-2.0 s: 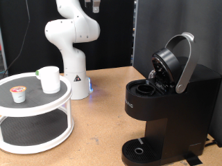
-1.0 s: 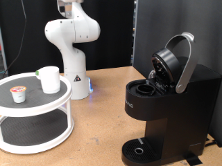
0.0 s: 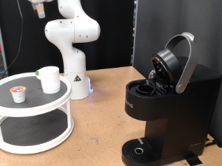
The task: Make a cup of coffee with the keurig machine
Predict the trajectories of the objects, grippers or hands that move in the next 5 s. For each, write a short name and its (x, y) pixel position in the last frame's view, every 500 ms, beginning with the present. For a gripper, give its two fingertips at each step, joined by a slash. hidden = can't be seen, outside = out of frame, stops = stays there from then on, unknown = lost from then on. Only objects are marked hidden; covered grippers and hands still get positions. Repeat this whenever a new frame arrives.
gripper: (43, 14)/(42, 12) (38, 19)/(35, 17) (27, 27)/(27, 24) (22, 37)/(22, 32) (17, 38)/(16, 32) (19, 50)/(16, 45) (24, 62)/(19, 56) (22, 73)/(19, 66) (19, 81)/(17, 73) (16, 89)/(14, 81) (23, 93)/(19, 85)

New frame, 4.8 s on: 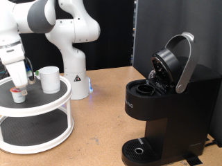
white coffee pod with orange lid: (18, 94) (18, 94) (14, 94) (11, 93) stops
gripper: (21, 92)/(18, 84) (25, 94)/(21, 86) (26, 95)/(22, 86) (23, 91)/(21, 87) (22, 89)/(21, 89) (22, 89)/(22, 89) (23, 91)/(21, 87) (25, 89)/(20, 81) (19, 85)/(15, 77) (13, 88)/(11, 80) (13, 94)/(11, 86)

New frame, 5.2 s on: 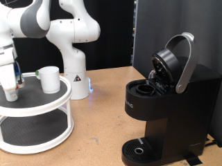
white coffee pod with orange lid: (11, 93) (11, 93) (11, 93) (11, 93) (10, 92) (13, 83) (15, 75) (32, 66) (44, 62) (70, 57) (95, 48)
gripper: (13, 96)/(12, 88) (16, 97)/(14, 88) (16, 96)/(13, 86) (14, 95)/(12, 85) (12, 92)/(10, 85) (11, 91)/(10, 85) (14, 78)/(12, 73) (19, 72)/(17, 67) (36, 60)/(35, 57) (48, 58)/(48, 56) (77, 50)/(76, 48)

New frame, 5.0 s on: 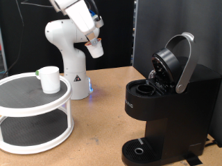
white coffee pod with orange lid: (95, 48) (107, 47) (122, 48) (129, 51) (133, 53) (136, 56) (139, 61) (142, 67) (145, 74) (146, 77) (146, 79)
gripper: (77, 50)/(76, 48) (94, 44)/(92, 42) (112, 42)/(109, 40) (125, 44)/(121, 42) (132, 47)/(126, 44) (135, 49)/(130, 46) (141, 53)/(135, 50) (145, 61)/(139, 57) (145, 65)/(139, 61) (148, 72)/(141, 68) (150, 76)/(143, 72)

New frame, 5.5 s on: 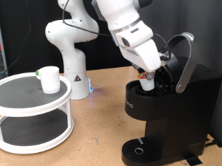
white coffee pod with orange lid: (147, 81) (145, 82) (144, 84) (145, 88) (145, 91) stops
gripper: (150, 77)/(143, 73) (150, 77)/(143, 73) (149, 78)/(142, 74) (147, 81)/(141, 77) (148, 87)/(142, 82) (149, 89)/(142, 83) (152, 90)/(141, 81) (153, 85)/(142, 77) (147, 73)/(136, 66) (144, 67)/(131, 62) (129, 45)/(119, 43)

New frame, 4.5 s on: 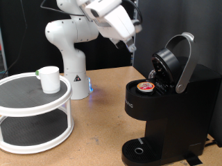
gripper: (144, 67)/(131, 62) (129, 45)/(119, 43) (126, 37)/(116, 35) (139, 32)/(129, 31) (157, 28)/(145, 27) (173, 27)/(158, 27) (189, 24)/(173, 24) (192, 26)/(183, 26) (191, 31)/(191, 31) (192, 31)/(192, 31) (193, 34)/(193, 34)

